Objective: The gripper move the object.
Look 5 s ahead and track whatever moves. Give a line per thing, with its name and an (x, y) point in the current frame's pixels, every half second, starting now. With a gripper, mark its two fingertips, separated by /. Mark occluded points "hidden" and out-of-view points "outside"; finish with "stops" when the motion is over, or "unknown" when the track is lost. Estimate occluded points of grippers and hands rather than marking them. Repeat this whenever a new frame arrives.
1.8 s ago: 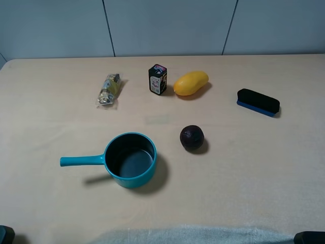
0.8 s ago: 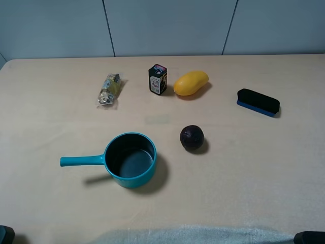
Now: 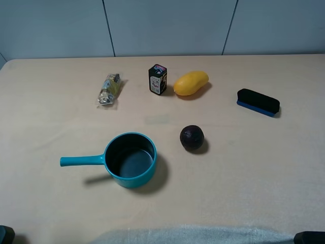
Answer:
black robot gripper: outside outside (1, 78)/(12, 84) (8, 65)/(47, 70) (33, 70)/(67, 75) (58, 76)/(87, 81) (80, 78)/(106, 83) (92, 77)/(118, 82) (94, 81)/(120, 85) (97, 90)/(122, 94) (99, 90)/(121, 94)

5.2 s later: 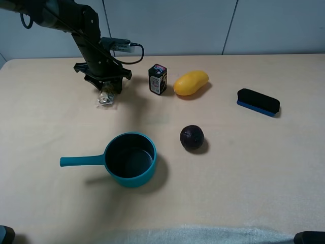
clear-wrapped pack of gold chocolates: (110, 90) (109, 90) (111, 84) (113, 77) (120, 64) (134, 51) (156, 58) (183, 72) (203, 89) (215, 112) (221, 123)
black robot gripper: (100, 90)/(119, 94) (103, 91)/(115, 93) (105, 85)/(117, 88) (108, 78)/(119, 82) (114, 65)/(126, 69) (128, 51)/(140, 56) (151, 56)/(162, 63) (178, 71)/(188, 79) (198, 89)/(208, 99) (210, 112)/(219, 122) (216, 122)/(225, 131)

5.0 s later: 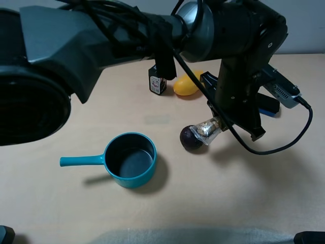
clear-wrapped pack of gold chocolates: (221, 123) (225, 138) (226, 138) (223, 142) (221, 144) (220, 150) (220, 153) (219, 156) stops
black robot gripper: (216, 122)/(225, 131) (221, 136)/(229, 146) (221, 136)/(230, 146) (219, 140)/(227, 150) (216, 142)/(225, 152) (216, 147)/(224, 157) (214, 147)/(225, 161) (210, 146)/(228, 166) (209, 137)/(231, 161) (214, 106)/(239, 131) (219, 74)/(248, 100)

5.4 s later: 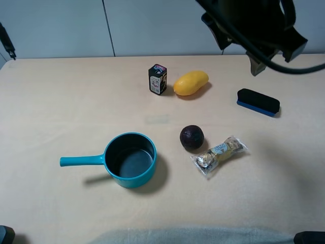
black robot gripper: (222, 49)/(254, 76) (178, 37)/(210, 60) (99, 47)/(131, 65) (8, 75)/(26, 90) outside outside outside outside outside outside outside

